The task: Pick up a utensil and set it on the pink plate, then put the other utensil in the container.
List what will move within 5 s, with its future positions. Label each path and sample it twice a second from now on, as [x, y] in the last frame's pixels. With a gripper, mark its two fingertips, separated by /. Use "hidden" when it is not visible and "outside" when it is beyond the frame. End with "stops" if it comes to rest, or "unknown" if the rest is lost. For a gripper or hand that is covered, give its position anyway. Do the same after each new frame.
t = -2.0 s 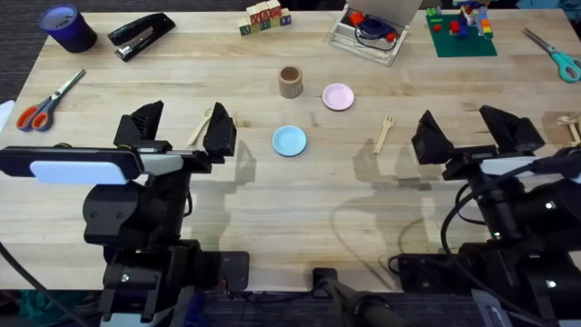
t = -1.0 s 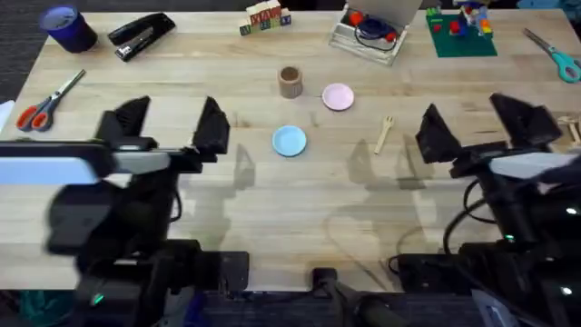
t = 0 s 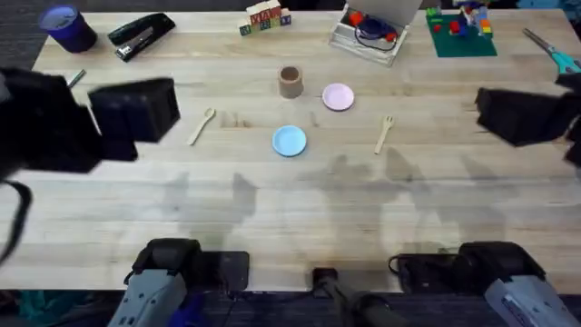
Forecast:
robot's left gripper: [63, 77]/[153, 82] [83, 80]/[164, 88] [109, 83]/[179, 90] [130, 92]/[192, 98] [150, 79]/[200, 100] [160, 103]/[200, 124] [176, 112]/[209, 129] [185, 112]/[215, 129] [189, 116]/[218, 131] [189, 116]/[218, 131] [204, 123]/[204, 123]
robot's right gripper: [486, 88]/[558, 77] [504, 69]/[579, 59] [501, 72]/[575, 62] [499, 78]/[573, 69] stops

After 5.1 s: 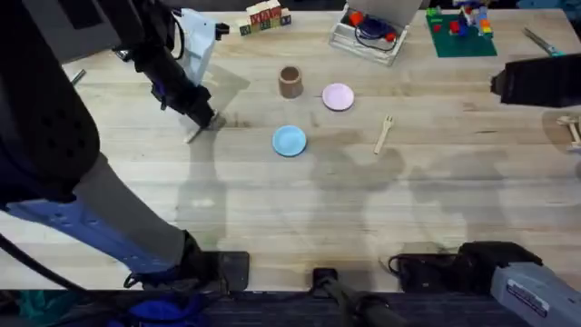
small wooden spoon: [202, 127] [202, 127] [206, 112] [216, 74] [256, 71] [304, 76] [335, 84] [339, 91] [339, 95] stops
robot's left gripper: [204, 123]/[204, 123] [204, 123]/[204, 123] [196, 106]/[196, 106] [209, 65]/[209, 65] [269, 58]/[269, 58] [318, 61]/[318, 61] [345, 76]/[345, 76] [347, 86]/[347, 86] [345, 83]/[345, 83] [339, 95]/[339, 95] [340, 93]/[340, 93]

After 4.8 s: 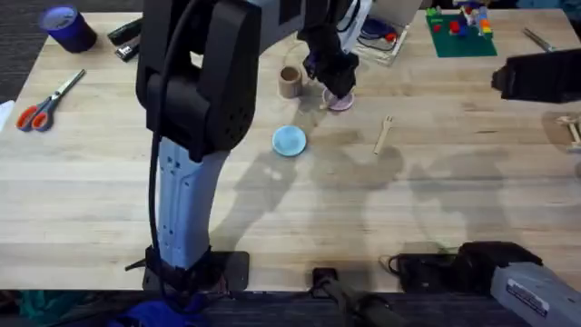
robot's left gripper: [340, 93]/[340, 93] [337, 91]/[344, 95] [339, 71]/[356, 79] [309, 80]/[339, 98] [290, 71]/[322, 90] [239, 37]/[278, 60] [200, 85]/[242, 113] [211, 100]/[250, 128] [214, 91]/[253, 121] stops
robot's right gripper: [500, 74]/[574, 65] [500, 74]/[574, 65] [500, 74]/[574, 65] [500, 74]/[574, 65] [499, 79]/[573, 70] [499, 79]/[573, 70] [499, 79]/[573, 69] [480, 82]/[546, 82] [444, 116]/[495, 140] [410, 133]/[453, 159] [388, 127]/[427, 148]

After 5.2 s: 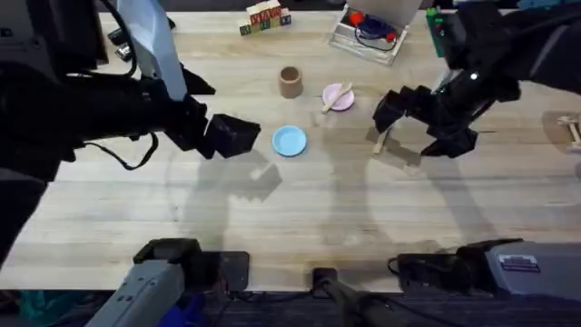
small wooden fork: [384, 134] [384, 134] [384, 134] [384, 134] [384, 134] [383, 134] [374, 53] [339, 15] [318, 7] [300, 23] [287, 34]
robot's right gripper: [384, 130]/[422, 150] [374, 119]/[411, 136] [372, 124]/[409, 139] [368, 123]/[404, 139] [368, 124]/[403, 140] [383, 133]/[383, 134] [370, 45]/[370, 45] [334, 0]/[334, 0] outside [298, 18]/[298, 17] [288, 33]/[288, 33]

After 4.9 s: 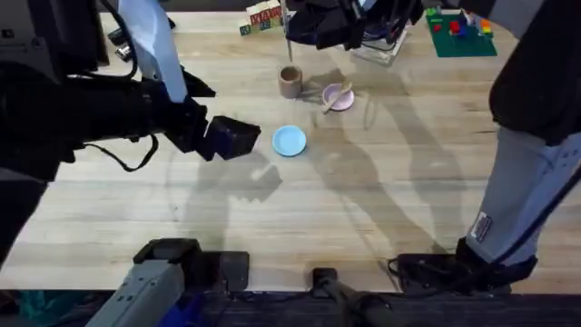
small wooden fork: [287, 34] [286, 38] [286, 48] [286, 54] [286, 59] [286, 62] [286, 63] [287, 64] [287, 66] [283, 73] [281, 75]
robot's right gripper: [288, 31]/[288, 31] [287, 34]/[287, 34] [287, 44]/[287, 44] [287, 57]/[287, 57] [287, 60]/[287, 60] [287, 62]/[287, 62] [287, 62]/[287, 62] [287, 63]/[287, 63] [289, 69]/[286, 59] [291, 76]/[284, 53] [289, 65]/[284, 42]

